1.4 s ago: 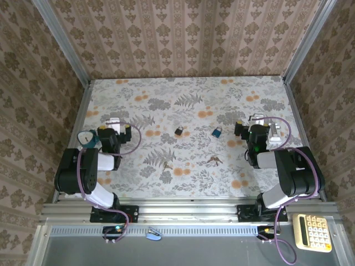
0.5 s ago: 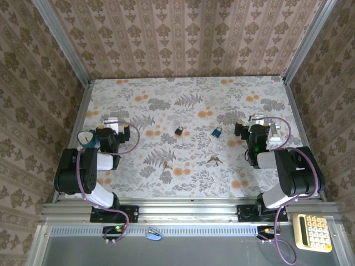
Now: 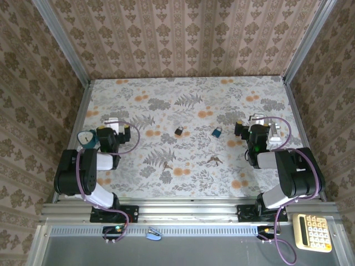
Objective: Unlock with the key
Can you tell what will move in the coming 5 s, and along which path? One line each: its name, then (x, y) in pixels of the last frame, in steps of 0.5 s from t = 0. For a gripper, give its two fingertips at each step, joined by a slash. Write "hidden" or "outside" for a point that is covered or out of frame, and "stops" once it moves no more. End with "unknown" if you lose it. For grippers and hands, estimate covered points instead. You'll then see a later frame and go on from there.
small bunch of keys: (167, 166) (167, 166) (167, 166) (167, 166) (167, 166) (167, 166) (168, 165) (173, 155) (179, 144) (180, 141) (181, 139)
robot's left gripper: (105, 127)/(125, 126) (100, 115)/(121, 111) (116, 131)/(131, 125) (135, 165)/(143, 159) (137, 172)/(144, 166) (137, 174)/(143, 168) (137, 174)/(143, 168) (143, 160)/(148, 156) (156, 140)/(161, 140) (171, 137)/(178, 143) (179, 136)/(183, 141)
robot's right gripper: (241, 122)/(261, 124) (246, 102)/(265, 108) (219, 121)/(228, 124) (184, 152)/(189, 152) (168, 161)/(173, 160) (166, 165)/(170, 164) (166, 163)/(167, 163) (169, 149)/(170, 149) (182, 139)/(183, 139) stops

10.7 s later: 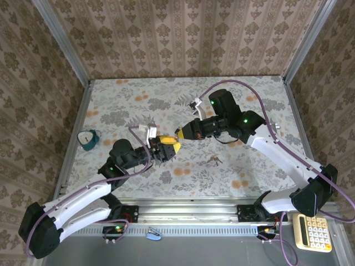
small bunch of keys: (177, 137) (177, 137) (177, 137) (177, 138) (178, 140) (184, 144) (183, 143) (183, 142) (183, 134) (180, 132) (178, 131)
robot's left gripper: (176, 140)/(180, 144) (177, 141)/(179, 143) (177, 142)/(177, 143) (175, 143)/(175, 143) (177, 143)/(177, 143) (182, 146)/(182, 146) (182, 144)/(182, 145) (180, 143)/(182, 145) (164, 136)/(167, 137) (168, 130)/(170, 131) (172, 130)/(174, 130)
robot's right gripper: (179, 136)/(180, 136) (179, 136)/(180, 136) (179, 136)/(180, 136) (180, 136)/(182, 136) (186, 137)/(190, 137) (184, 136)/(187, 135) (184, 142)/(185, 141) (185, 142)/(185, 142) (185, 131)/(185, 131) (182, 129)/(182, 129) (179, 128)/(179, 128)

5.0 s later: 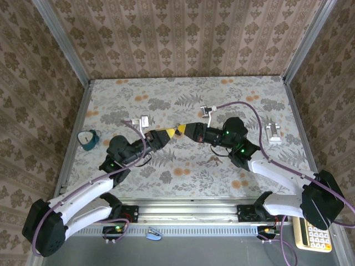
small bunch of keys: (178, 131) (178, 131) (177, 131) (180, 136) (184, 141) (186, 143) (183, 142) (183, 143) (187, 140) (201, 140) (211, 143)
robot's left gripper: (172, 130)/(174, 130) (172, 128)/(173, 129) (172, 129)/(173, 129) (173, 131)/(173, 131) (179, 142)/(180, 142) (180, 139)/(181, 139) (180, 139)/(180, 139) (177, 139)/(177, 139) (168, 132)/(173, 134) (160, 138)/(170, 136) (164, 132)/(176, 130)
robot's right gripper: (179, 128)/(179, 128) (178, 128)/(179, 128) (178, 129)/(179, 129) (190, 135)/(195, 135) (187, 135)/(189, 135) (184, 139)/(186, 138) (185, 140)/(185, 140) (185, 141)/(185, 141) (188, 139)/(188, 139) (203, 137)/(204, 137) (215, 144)/(215, 144)

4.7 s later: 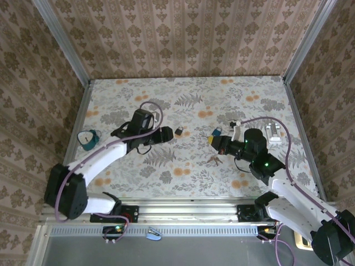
small bunch of keys: (208, 141) (213, 145) (214, 147) (214, 148) (214, 148) (211, 149) (205, 154) (203, 155) (198, 154) (193, 153) (186, 151)
black padlock: (179, 131) (179, 131) (179, 131) (177, 132) (165, 145) (162, 150) (162, 150) (161, 151) (161, 149) (160, 147) (161, 145)
robot's left gripper: (159, 137)/(171, 135) (170, 129)/(182, 129) (172, 127)/(183, 129) (174, 130)/(181, 132) (162, 143)/(168, 144) (159, 149)/(168, 150) (159, 149)/(166, 150) (158, 150)/(166, 151) (161, 151)/(166, 151) (158, 150)/(163, 149) (156, 145)/(160, 142)
robot's right gripper: (209, 138)/(210, 138) (216, 145)/(216, 145) (217, 146)/(217, 146) (217, 148)/(217, 148) (216, 148)/(217, 148) (214, 148)/(214, 148) (206, 155)/(206, 155) (205, 154)/(205, 154) (204, 155)/(204, 155) (196, 156)/(197, 156) (188, 146)/(189, 146)

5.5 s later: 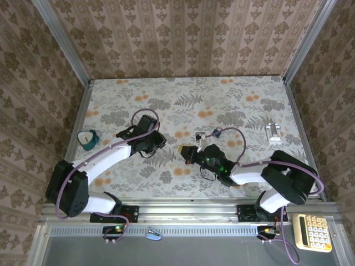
small bunch of keys: (178, 147) (175, 152) (173, 152) (172, 151) (172, 150) (172, 150) (172, 150) (172, 149) (172, 147) stops
black padlock: (162, 144) (163, 142) (164, 141) (165, 141) (166, 141) (166, 141) (167, 141) stops
robot's left gripper: (159, 145)/(163, 141) (160, 143)/(164, 140) (163, 142)/(166, 138) (163, 142)/(166, 138) (164, 143)/(167, 139) (165, 143)/(168, 139) (166, 143)/(169, 139) (166, 143)/(169, 139) (166, 141)/(169, 138) stops
robot's right gripper: (181, 147)/(181, 147) (178, 151)/(178, 151) (175, 150)/(175, 150) (175, 148)/(175, 148) (175, 148)/(175, 148) (175, 148)/(175, 148) (175, 148)/(175, 148) (175, 148)/(175, 148) (175, 146)/(176, 146) (176, 145)/(176, 145) (173, 142)/(174, 143)

